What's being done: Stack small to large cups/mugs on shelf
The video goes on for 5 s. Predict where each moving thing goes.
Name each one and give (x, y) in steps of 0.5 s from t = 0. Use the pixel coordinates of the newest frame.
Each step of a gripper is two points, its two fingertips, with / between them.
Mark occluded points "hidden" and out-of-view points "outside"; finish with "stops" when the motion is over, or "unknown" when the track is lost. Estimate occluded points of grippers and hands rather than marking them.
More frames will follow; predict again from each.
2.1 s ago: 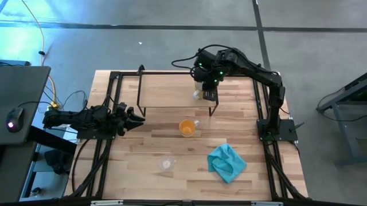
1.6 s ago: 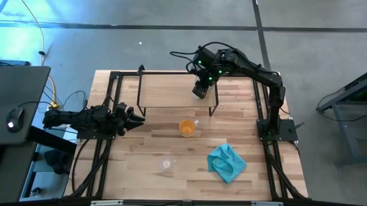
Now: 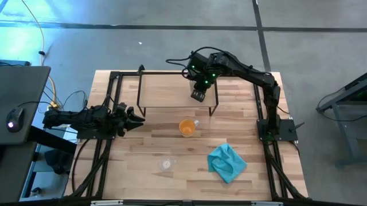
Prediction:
robot's right gripper: (196, 92)/(196, 92) (199, 94)/(199, 94) (200, 93)/(200, 92) (198, 89)/(199, 87) (198, 89)/(199, 87) (199, 91)/(199, 89) (201, 94)/(201, 92) (201, 115)/(201, 113) (196, 120)/(196, 118) (212, 124)/(212, 123) (207, 121)/(207, 119)

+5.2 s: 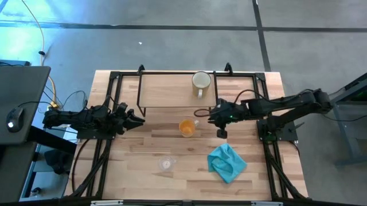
robot's right gripper: (208, 122)/(208, 120) (205, 120)/(205, 118) (201, 123)/(201, 119) (202, 132)/(201, 128) (202, 134)/(202, 130) (201, 131)/(201, 127) (197, 132)/(198, 128) (195, 135)/(196, 131) (190, 138)/(190, 134) stops

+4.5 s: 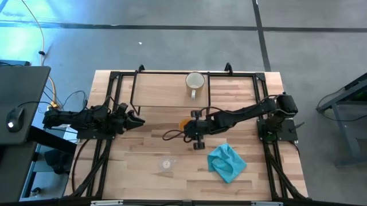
robot's right gripper: (188, 134)/(188, 129) (190, 136)/(189, 131) (190, 136)/(190, 132) (192, 137)/(191, 133) (188, 134)/(188, 134) (190, 135)/(190, 135) (190, 134)/(190, 134) (188, 135)/(189, 133) (186, 136)/(187, 132) (189, 137)/(190, 133) (200, 137)/(201, 133)

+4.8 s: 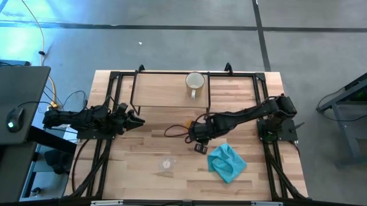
orange cup: (192, 128) (192, 128) (192, 128) (193, 128) (192, 129) (192, 129) (192, 129) (192, 129) (191, 128) (187, 124) (187, 117)
robot's right gripper: (198, 139)/(199, 135) (204, 137)/(205, 133) (202, 135)/(203, 131) (201, 131)/(202, 127) (201, 132)/(201, 128) (200, 133)/(201, 129) (201, 133)/(202, 130) (199, 135)/(200, 135) (197, 137)/(197, 137) (194, 133)/(195, 132) (193, 128)/(194, 127)

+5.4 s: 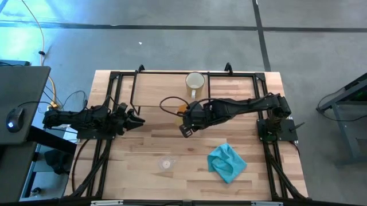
orange cup: (185, 113) (183, 106) (181, 100) (178, 98) (175, 91) (174, 103) hidden hidden hidden hidden hidden
robot's right gripper: (190, 125)/(191, 124) (188, 122)/(189, 122) (186, 114)/(187, 113) (184, 109)/(185, 109) (181, 104)/(181, 103) (180, 118)/(181, 118) (183, 130)/(184, 129) (186, 140)/(187, 139) (191, 138)/(192, 137) (189, 138)/(190, 138) (182, 139)/(183, 139)

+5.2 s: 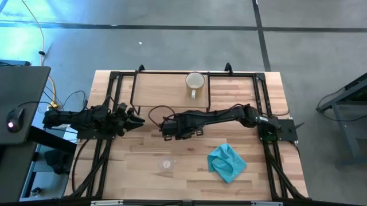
orange cup: hidden hidden hidden (177, 109) (174, 102) (173, 97) (172, 92) (173, 89) (174, 88) stops
robot's right gripper: (180, 135)/(181, 135) (181, 130)/(182, 130) (181, 128)/(182, 127) (180, 123)/(181, 123) (177, 115)/(177, 114) (176, 106)/(176, 106) (173, 103)/(174, 103) (175, 103)/(176, 102) (176, 102)/(177, 101) stops

